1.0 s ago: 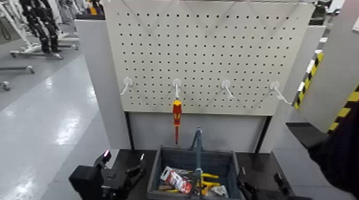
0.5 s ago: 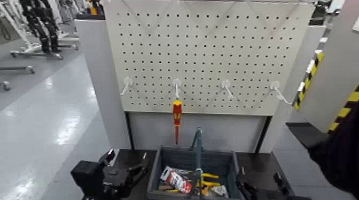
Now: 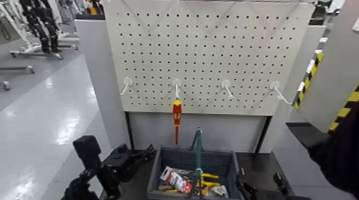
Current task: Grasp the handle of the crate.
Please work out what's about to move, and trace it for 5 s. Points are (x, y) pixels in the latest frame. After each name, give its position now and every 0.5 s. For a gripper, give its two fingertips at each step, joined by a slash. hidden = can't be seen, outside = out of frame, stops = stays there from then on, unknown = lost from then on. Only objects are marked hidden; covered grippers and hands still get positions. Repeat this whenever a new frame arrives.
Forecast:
grey-blue tool crate with handle: (195, 173) (195, 173) (195, 173) (195, 173) (195, 173) (195, 173) (195, 173) (196, 173) (197, 173) (199, 173) (200, 178)
robot's left gripper: (127, 148)/(152, 148) (148, 148)/(166, 143) (167, 151)/(178, 140) (178, 150)/(184, 136) (187, 151)/(191, 135) (196, 153)/(197, 135) (201, 152)/(201, 136) (206, 147)/(206, 142) (206, 145)/(206, 145) (210, 147)/(210, 147) (213, 154)/(213, 154)
robot's right gripper: (241, 173)/(276, 176) (240, 173)/(275, 176) (239, 172)/(274, 176) (238, 172)/(273, 175) (236, 171)/(270, 174) (232, 169)/(266, 171) (231, 168)/(265, 170) (232, 168)/(266, 170) (233, 168)/(267, 171) (234, 169)/(268, 172) (236, 170)/(270, 173)

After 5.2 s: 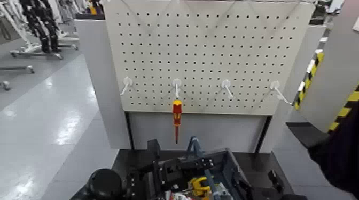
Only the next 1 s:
grey-blue tool crate with handle: (201, 182) (204, 188) (204, 193)
robot's left gripper: (214, 162)/(214, 161) (220, 170)/(220, 169) (219, 176)/(219, 175)

